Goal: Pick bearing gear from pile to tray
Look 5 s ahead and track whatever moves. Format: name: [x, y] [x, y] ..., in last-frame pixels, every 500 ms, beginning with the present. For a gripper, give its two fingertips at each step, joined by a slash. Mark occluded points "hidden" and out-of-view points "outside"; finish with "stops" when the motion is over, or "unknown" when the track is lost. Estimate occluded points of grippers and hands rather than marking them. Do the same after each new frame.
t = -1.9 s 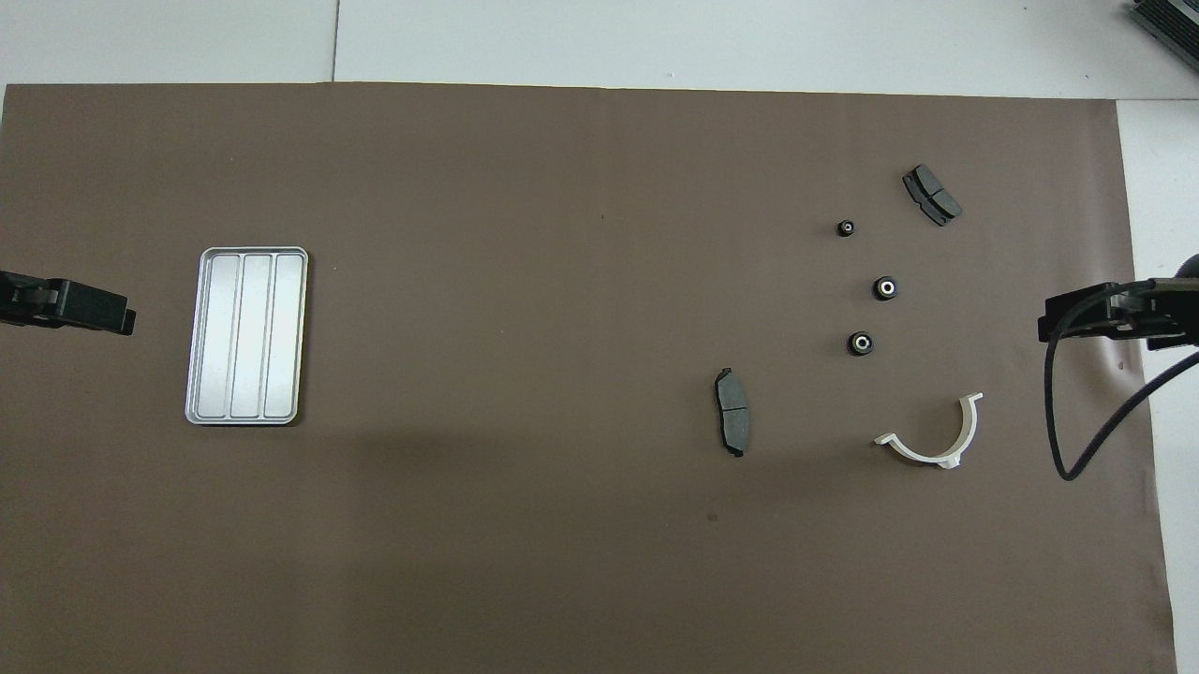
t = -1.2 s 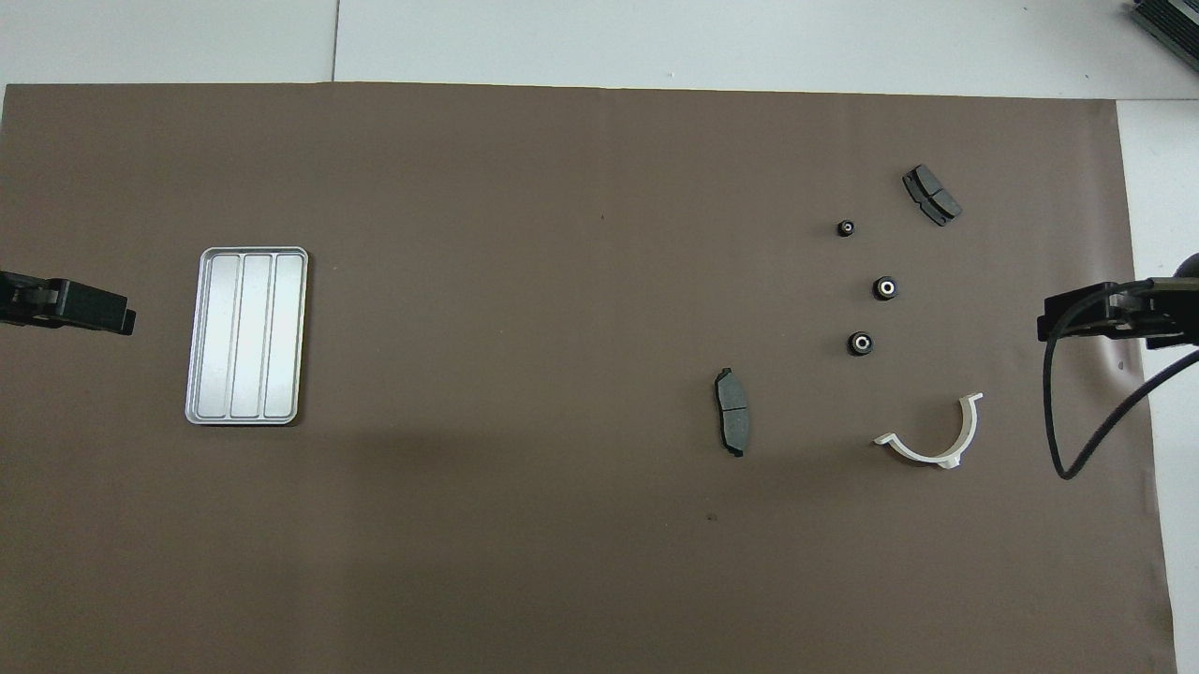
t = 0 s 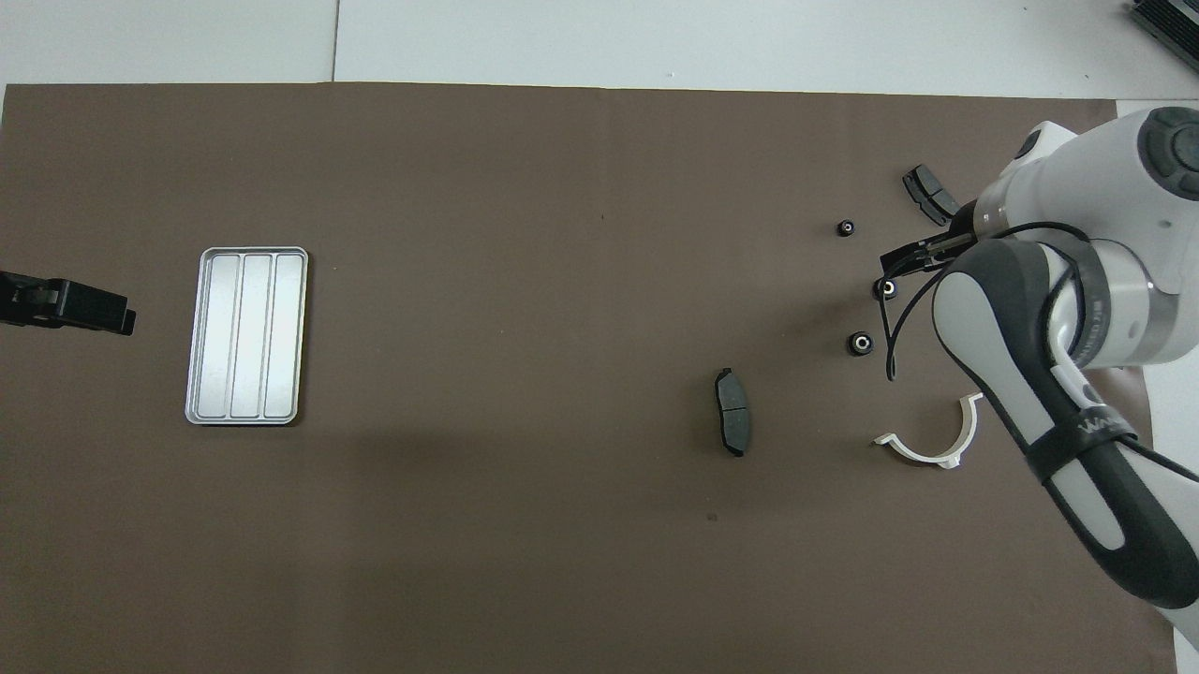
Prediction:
black bearing gear: [884, 288] hidden [884, 288] [884, 288] [884, 288] hidden hidden hidden hidden hidden [545, 348]
robot's right gripper: [959, 248]/[890, 268] [926, 270]/[868, 296] [926, 275]/[870, 301] [905, 281]/[871, 297] [898, 285]/[877, 295] [894, 283]/[873, 292] [758, 286]/[731, 287] [599, 334]/[573, 330] [555, 351]/[531, 347] [567, 349]/[523, 341] [673, 299]/[602, 287]

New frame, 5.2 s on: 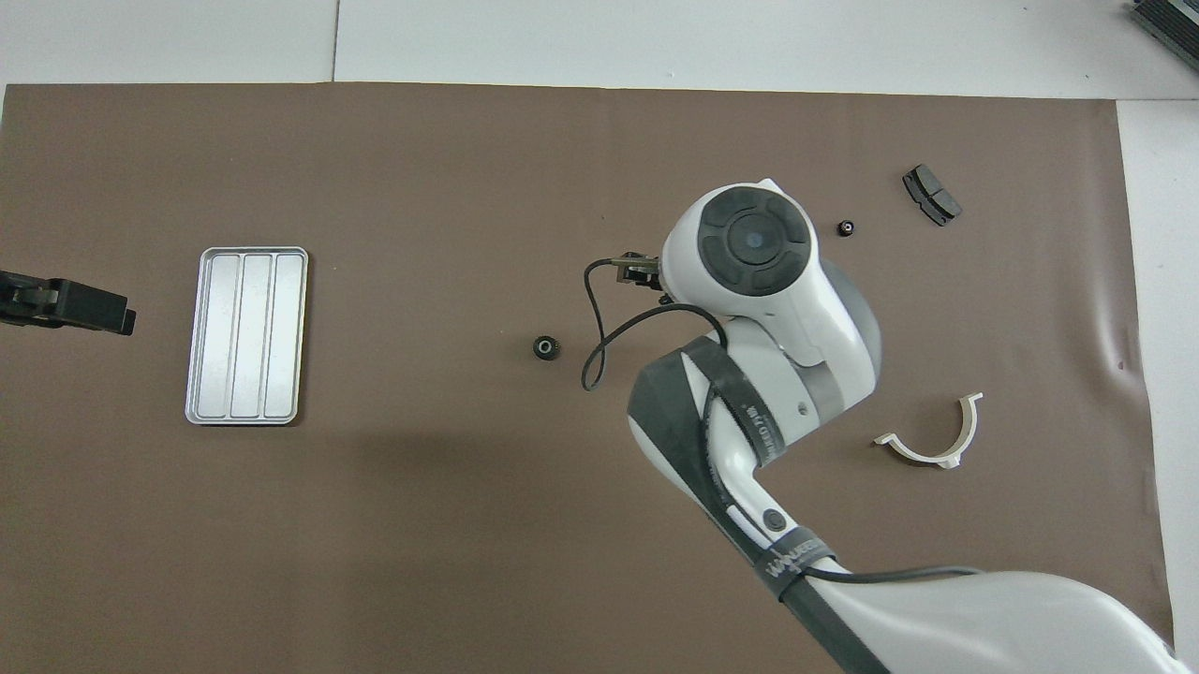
black bearing gear: [545, 348] [545, 348] [545, 348] [545, 348] [545, 348] hidden hidden hidden hidden hidden [262, 274]
robot's left gripper: [118, 318]/[15, 311] [234, 313]/[140, 296] [438, 313]/[357, 302] [516, 318]/[445, 310] [560, 321]/[494, 316] [573, 327]/[510, 323] [570, 338]/[517, 336] [549, 345]/[525, 347] [494, 305]/[470, 310] [334, 269]/[308, 272] [266, 270]/[241, 270]
robot's right gripper: [774, 282]/[698, 278] [877, 299]/[811, 316] [893, 322]/[833, 343] [881, 344]/[837, 362] [879, 333]/[845, 347] [879, 331]/[845, 342] [877, 335]/[845, 344] [870, 335]/[849, 341] [810, 306]/[785, 308] [622, 314]/[596, 311] [544, 343]/[520, 340]

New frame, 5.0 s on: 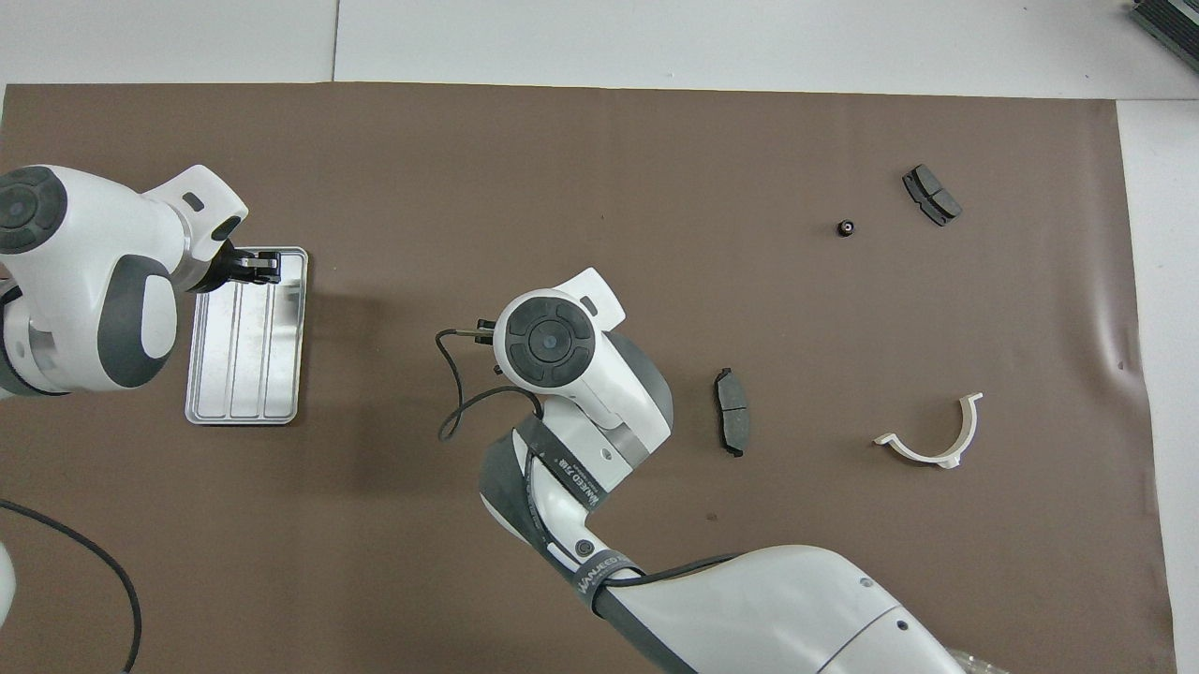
robot's left gripper: [266, 269]/[241, 270] [264, 277]/[240, 275] [272, 279]/[240, 275] [282, 261]/[213, 251] [401, 271]/[331, 266] [519, 315]/[452, 312] [554, 335]/[490, 329] [557, 342]/[500, 336] [557, 345]/[505, 340] [544, 344]/[521, 342] [515, 330]/[491, 331]
robot's right gripper: [546, 341]/[522, 337] [557, 351]/[520, 345] [650, 286]/[583, 278] [838, 218]/[771, 228] [883, 218]/[823, 237] [859, 221]/[827, 232] [860, 220]/[834, 228] [860, 225]/[835, 233] [856, 227]/[837, 233] [852, 227]/[837, 232] [791, 235]/[773, 236]

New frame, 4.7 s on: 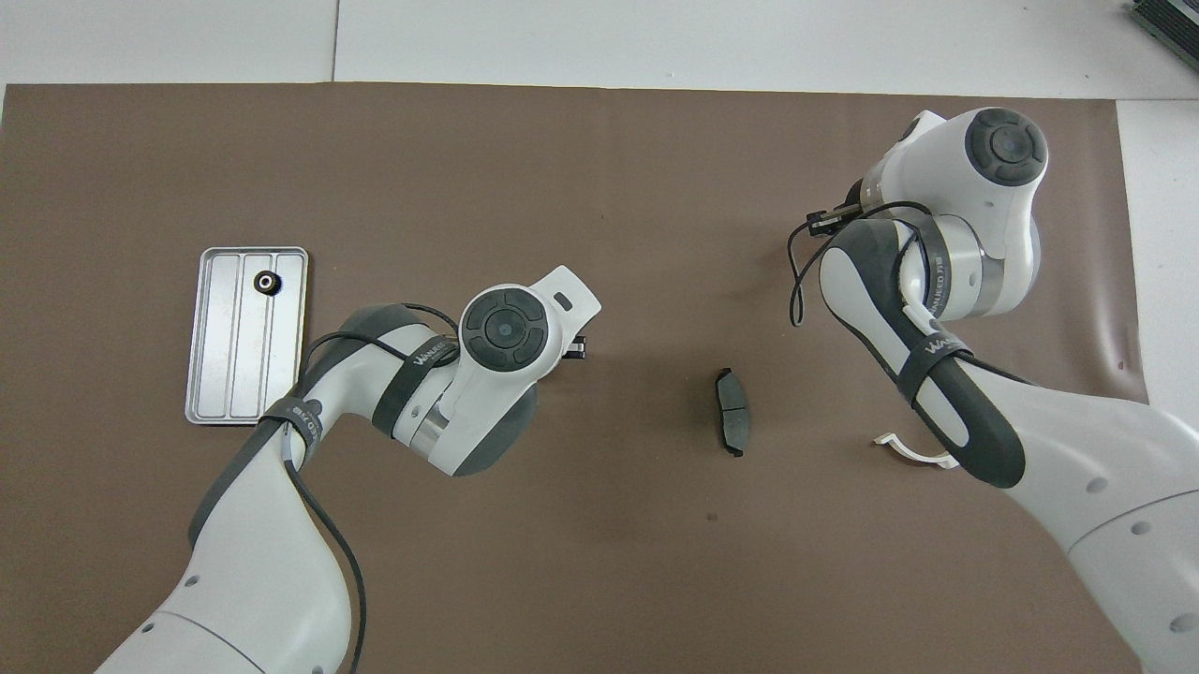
robot's left gripper: [543, 343]/[520, 342] [460, 312]/[434, 312] [282, 301]/[255, 301] [232, 336]/[207, 337] [229, 345]/[203, 346] [239, 357]/[196, 358] [272, 327]/[201, 324] [383, 305]/[326, 300] [510, 303]/[456, 301] [560, 305]/[511, 305] [564, 319]/[518, 317]
robot's right gripper: [840, 223]/[824, 227] [750, 250]/[732, 250] [584, 321]/[568, 320] [559, 336]/[538, 333] [603, 316]/[538, 307] [795, 220]/[721, 209] [957, 231]/[871, 219] [1102, 280]/[1004, 267] [1131, 319]/[1029, 306] [1128, 322]/[1025, 310] [1121, 323]/[1017, 312]

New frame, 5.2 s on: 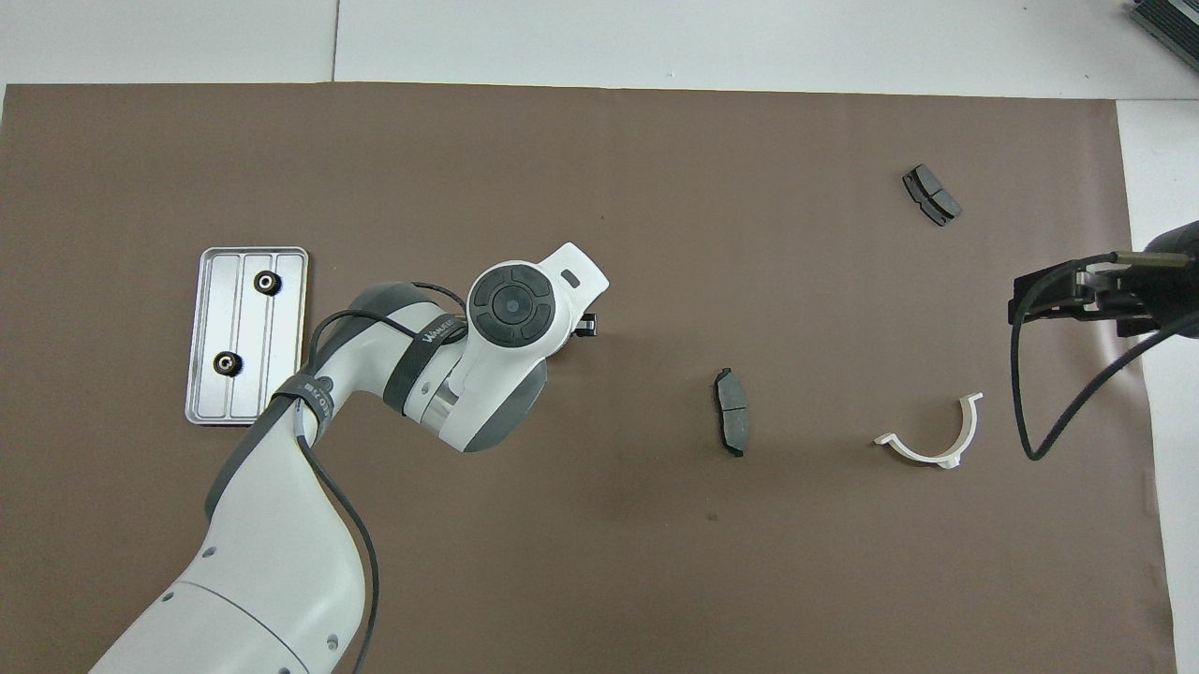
robot's left gripper: [563, 322]/[519, 321] [546, 329]/[530, 330] [483, 318]/[466, 320] [316, 324]/[297, 325] [253, 334]/[235, 335] [264, 344]/[247, 345] [278, 345]/[240, 346] [273, 327]/[198, 327] [197, 303]/[102, 299] [147, 279]/[40, 276] [157, 290]/[55, 290]

